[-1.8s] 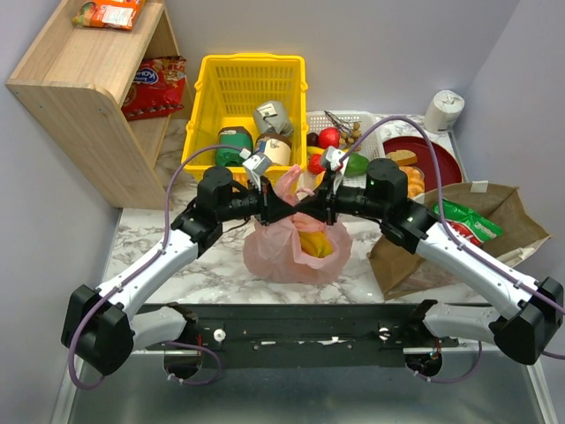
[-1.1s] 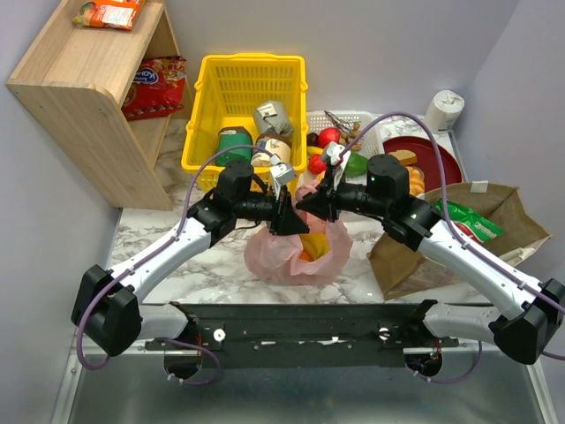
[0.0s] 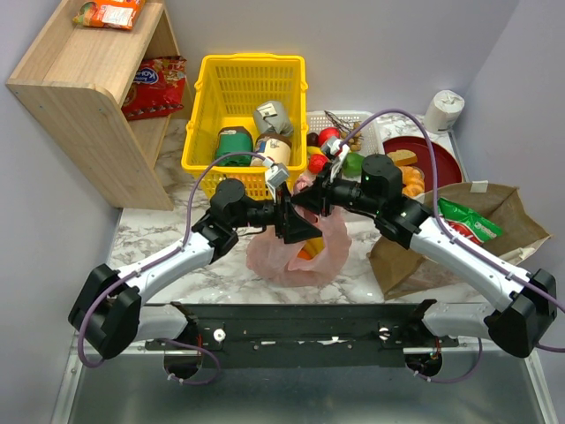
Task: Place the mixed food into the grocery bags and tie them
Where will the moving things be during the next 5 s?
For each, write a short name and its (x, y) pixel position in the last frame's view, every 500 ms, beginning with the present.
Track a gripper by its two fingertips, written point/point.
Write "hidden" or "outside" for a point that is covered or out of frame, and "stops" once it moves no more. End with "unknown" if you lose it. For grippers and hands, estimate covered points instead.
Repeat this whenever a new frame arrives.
robot's left gripper: (318, 219)/(323, 232) (322, 219)/(324, 222) (321, 223)/(321, 223) (316, 229)/(316, 229) (315, 231)/(315, 231) (317, 232)/(317, 232) (304, 216)/(317, 237) (305, 201)/(322, 220) (314, 199)/(329, 215) (319, 206)/(321, 208) (317, 214)/(317, 214)
robot's right gripper: (290, 199)/(292, 196) (290, 197)/(292, 194) (295, 200)/(312, 183) (325, 175)/(337, 165) (309, 191)/(315, 185) (305, 194)/(306, 193) (308, 194)/(308, 194) (311, 190)/(311, 190) (314, 191)/(314, 191) (319, 197)/(319, 197) (316, 199)/(325, 191)

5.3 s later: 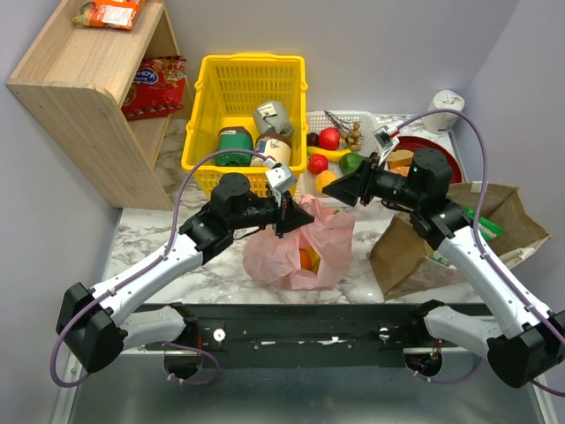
robot's left gripper: (315, 218)/(315, 218) (314, 219)/(314, 219) (314, 219)/(314, 219) (311, 216)/(314, 222) (301, 203)/(315, 226) (314, 202)/(324, 223) (316, 218)/(316, 219) (311, 221)/(311, 221) (303, 221)/(307, 225) (299, 230)/(307, 241) (306, 227)/(314, 238)
robot's right gripper: (323, 189)/(330, 184) (319, 196)/(325, 191) (311, 208)/(317, 202) (316, 204)/(316, 204) (326, 200)/(326, 200) (328, 201)/(328, 201) (328, 210)/(328, 210) (301, 241)/(301, 241) (302, 245)/(302, 245) (304, 248)/(304, 248) (306, 249)/(306, 249)

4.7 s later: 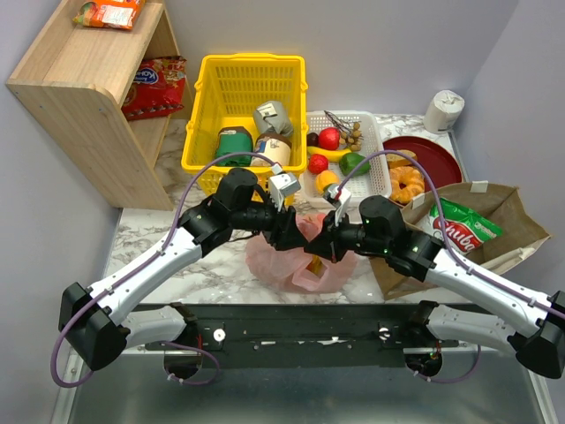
robot's left gripper: (301, 231)/(309, 243) (309, 227)/(315, 235) (313, 230)/(313, 230) (312, 229)/(312, 229) (310, 226)/(310, 226) (313, 233)/(313, 233) (315, 232)/(315, 232) (312, 234)/(315, 242) (311, 235)/(317, 249) (312, 236)/(312, 236) (302, 225)/(302, 225)
robot's right gripper: (305, 248)/(305, 248) (305, 251)/(305, 251) (312, 257)/(325, 236) (314, 250)/(328, 221) (313, 253)/(321, 235) (326, 229)/(326, 229) (327, 228)/(327, 228) (325, 230)/(325, 230) (323, 231)/(323, 231) (321, 235)/(321, 235) (312, 245)/(312, 245)

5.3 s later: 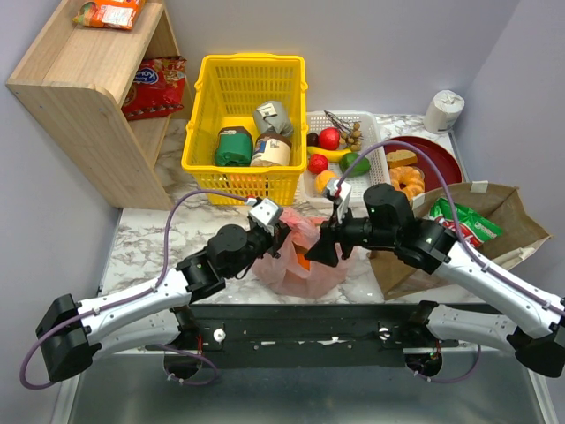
robot's left gripper: (294, 224)/(294, 224) (292, 223)/(292, 223) (294, 225)/(294, 225) (298, 228)/(298, 228) (298, 225)/(299, 227) (273, 207)/(288, 217) (280, 227)/(289, 233) (280, 226)/(289, 232) (284, 224)/(292, 229) (282, 222)/(282, 222) (271, 213)/(271, 213)
robot's right gripper: (305, 254)/(314, 239) (318, 203)/(327, 195) (306, 240)/(314, 221) (298, 233)/(306, 213) (297, 230)/(297, 230) (303, 229)/(303, 229) (303, 229)/(303, 229) (303, 229)/(303, 229) (303, 229)/(303, 229) (308, 226)/(308, 226) (326, 211)/(326, 211)

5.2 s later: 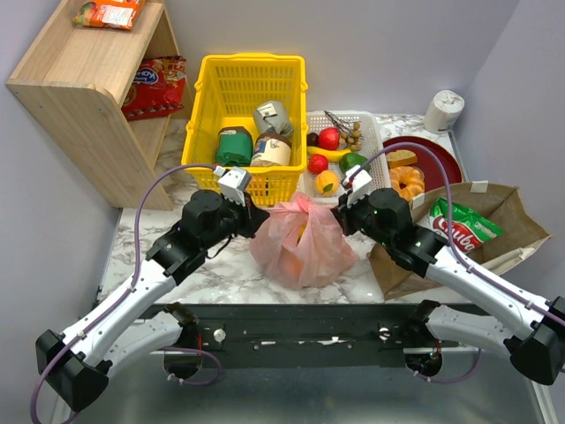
pink plastic bag of fruit: (303, 243) (305, 232) (301, 225) (299, 224) (298, 226) (298, 228) (298, 228) (298, 229) (298, 229) (298, 230) (300, 235)
robot's left gripper: (268, 212)/(268, 212) (252, 213)/(252, 213) (237, 215)/(237, 215) (230, 216)/(230, 216) (226, 227)/(226, 227) (222, 230)/(222, 230) (220, 231)/(220, 231) (194, 225)/(219, 215) (197, 193)/(227, 189) (199, 157)/(232, 162) (200, 165)/(232, 171)
robot's right gripper: (333, 208)/(333, 208) (350, 199)/(350, 199) (357, 189)/(357, 189) (365, 184)/(365, 184) (366, 189)/(366, 189) (369, 190)/(369, 190) (369, 191)/(369, 191) (368, 185)/(393, 181) (326, 186)/(351, 167) (290, 226)/(308, 201) (297, 218)/(301, 213)

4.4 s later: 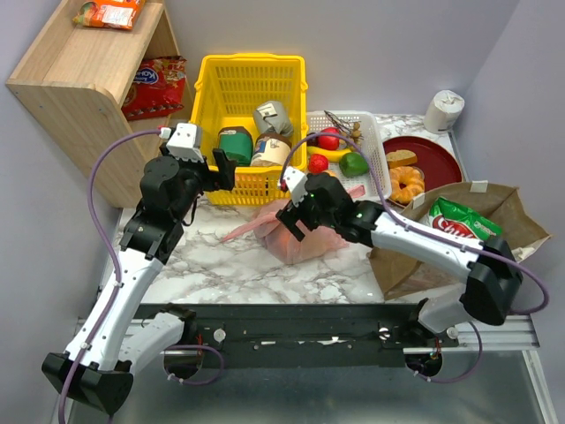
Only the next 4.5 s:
pink plastic bag of fruit: (298, 229) (300, 234) (316, 213) (413, 147) (494, 170) (467, 210) (462, 232) (460, 241) (457, 245) (457, 245)
green chips bag: (459, 231) (459, 231) (459, 231) (459, 231) (459, 231) hidden (448, 216) stops
robot's left gripper: (201, 155)/(234, 159) (200, 164)/(232, 170) (200, 167)/(232, 172) (200, 168)/(232, 173) (200, 167)/(232, 172) (208, 169)/(240, 176) (208, 169)/(240, 177) (209, 170)/(242, 177) (193, 164)/(226, 164) (175, 157)/(210, 156)
robot's right gripper: (288, 223)/(307, 199) (292, 219)/(303, 204) (315, 204)/(315, 204) (462, 132)/(462, 132) (523, 164)/(523, 164) (461, 216)/(461, 216) (448, 256)/(449, 259) (473, 219)/(492, 251) (442, 150)/(480, 161) (422, 149)/(459, 151)

